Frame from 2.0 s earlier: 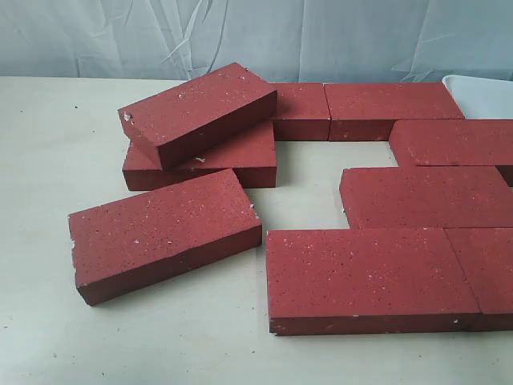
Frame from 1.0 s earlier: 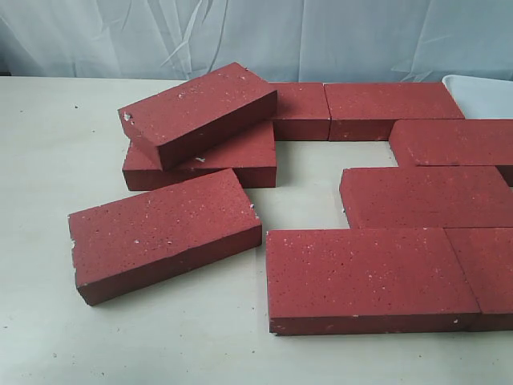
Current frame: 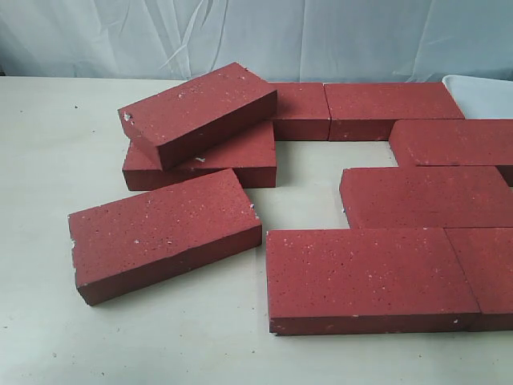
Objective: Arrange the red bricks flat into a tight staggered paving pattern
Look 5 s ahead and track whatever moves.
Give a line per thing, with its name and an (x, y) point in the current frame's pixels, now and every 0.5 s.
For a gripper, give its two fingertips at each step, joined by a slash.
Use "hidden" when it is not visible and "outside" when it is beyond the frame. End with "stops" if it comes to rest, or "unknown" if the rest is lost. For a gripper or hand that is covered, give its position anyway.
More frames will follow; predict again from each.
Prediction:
robot's right gripper: outside outside outside outside outside (455, 57)/(455, 57) (432, 76)/(432, 76) stops

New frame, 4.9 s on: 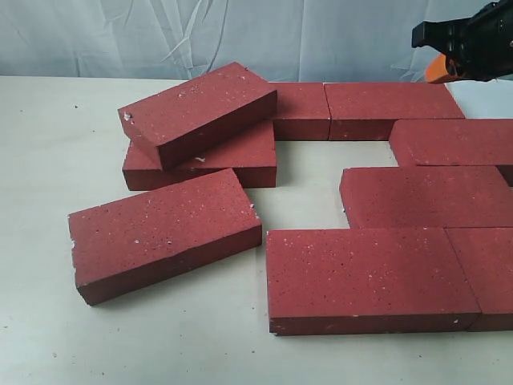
robot's left gripper: outside outside outside (29, 142)/(29, 142) (54, 142)/(54, 142) (47, 103)/(47, 103) (63, 120)/(63, 120) (85, 133)/(86, 133) (117, 148)/(117, 148) (123, 148)/(123, 147) (121, 149)/(122, 149)
robot's right gripper: (432, 76)/(432, 76) (435, 64)/(435, 64) (394, 87)/(394, 87) (324, 86)/(324, 86) (289, 140)/(289, 140) (268, 111)/(268, 111) (275, 65)/(275, 65) (287, 84)/(287, 84) (284, 79)/(284, 79) (271, 93)/(271, 93) (266, 105)/(266, 105)

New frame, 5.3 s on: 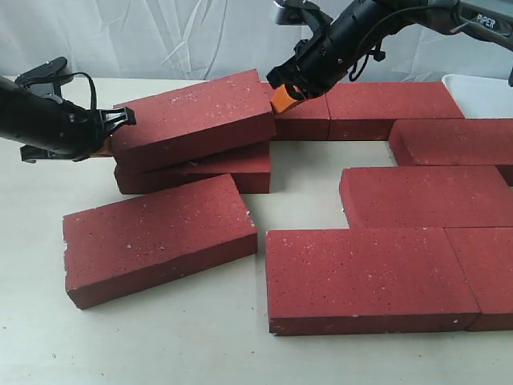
red brick with chipped corner: (192, 121) (187, 127) (182, 146) (176, 219) stops
robot's left gripper: (122, 150)/(122, 150) (117, 127)/(117, 127) (95, 186)/(96, 186) (87, 215)/(87, 215) (60, 221)/(60, 221) (57, 166)/(57, 166) (72, 135)/(72, 135) (70, 146)/(70, 146) (72, 142)/(73, 142) (87, 150)/(87, 150) (112, 180)/(113, 180)
robot's right gripper: (269, 112)/(269, 112) (278, 113)/(278, 113) (269, 126)/(269, 126) (287, 253)/(287, 253) (287, 226)/(287, 226) (298, 186)/(298, 186) (304, 124)/(304, 124) (301, 105)/(301, 105) stops

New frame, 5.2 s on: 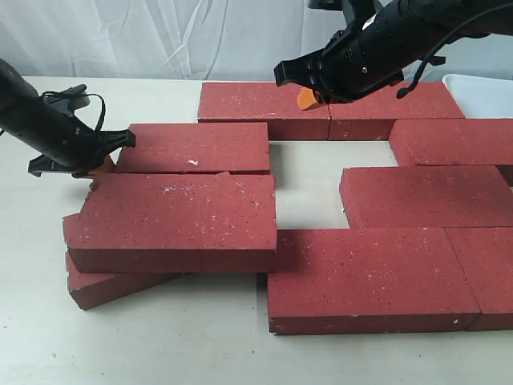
red brick with white fleck: (193, 158) (213, 156) (216, 156) (230, 153) (230, 153) (234, 153) (250, 153) (260, 154) (271, 155) (276, 155) (277, 155)
robot's left gripper: (118, 178)/(118, 178) (137, 178)/(137, 178) (140, 171)/(140, 171) (156, 154)/(156, 154) (132, 149)/(132, 149) (156, 158)/(156, 158) (174, 154)/(175, 153) (190, 155)/(190, 155) (199, 156)/(199, 156) (207, 148)/(208, 148) (207, 147)/(208, 147)

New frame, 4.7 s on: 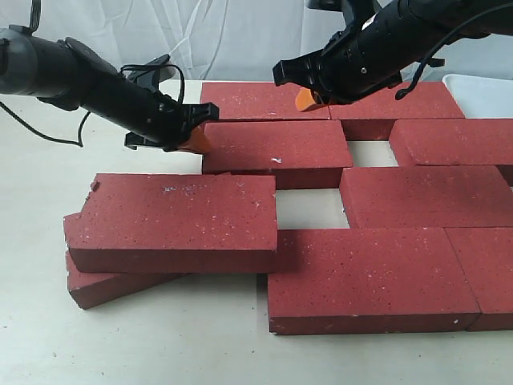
red brick with white fleck: (277, 155) (277, 155) (277, 155) (277, 155) (277, 155) (277, 155) (278, 155) (283, 154) (291, 153) (298, 153) (299, 153)
robot's left gripper: (210, 147)/(210, 147) (177, 117)/(178, 117) (134, 119)/(134, 119) (114, 117)/(114, 117) (118, 116)/(118, 116) (122, 117)/(122, 117) stops
robot's right gripper: (300, 106)/(300, 106) (300, 106)/(300, 106) (300, 98)/(300, 98) (283, 135)/(283, 135) (272, 121)/(272, 121) (261, 130)/(261, 130) (273, 144)/(273, 144) (287, 147)/(287, 147) (295, 146)/(295, 146) (303, 145)/(303, 145) (260, 113)/(260, 113)

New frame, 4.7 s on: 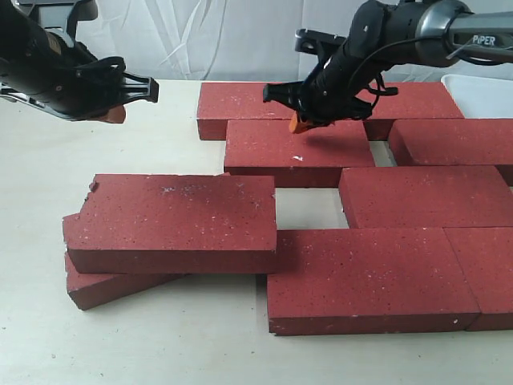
red brick with white fleck: (299, 153) (299, 153) (299, 153) (300, 153) (305, 153) (320, 153) (333, 153) stops
robot's left gripper: (124, 117)/(125, 117) (124, 117)/(125, 117) (83, 67)/(83, 67) (74, 59)/(75, 59) stops
robot's right gripper: (294, 129)/(294, 129) (223, 114)/(223, 114) (198, 139)/(198, 139) (220, 147)/(220, 147) (229, 147)/(229, 147) (239, 147)/(239, 147) (260, 148)/(260, 148) (253, 144)/(253, 144) (235, 132)/(235, 132) (258, 131)/(258, 131) (279, 128)/(279, 128)

